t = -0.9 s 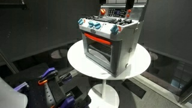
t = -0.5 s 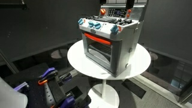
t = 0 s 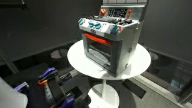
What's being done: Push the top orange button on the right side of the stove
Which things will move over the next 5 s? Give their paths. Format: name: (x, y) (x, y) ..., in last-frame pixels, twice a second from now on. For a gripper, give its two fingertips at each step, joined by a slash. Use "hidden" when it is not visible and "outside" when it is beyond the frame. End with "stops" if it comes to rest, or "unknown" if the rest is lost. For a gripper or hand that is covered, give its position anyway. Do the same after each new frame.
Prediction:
black two-finger robot gripper: outside outside outside (127, 8)/(144, 7) (126, 10)/(143, 10) (126, 12)/(141, 12) (127, 12)/(142, 12) (128, 11)/(143, 11) (128, 12)/(143, 12) (127, 13)/(142, 13) (123, 14)/(138, 14)

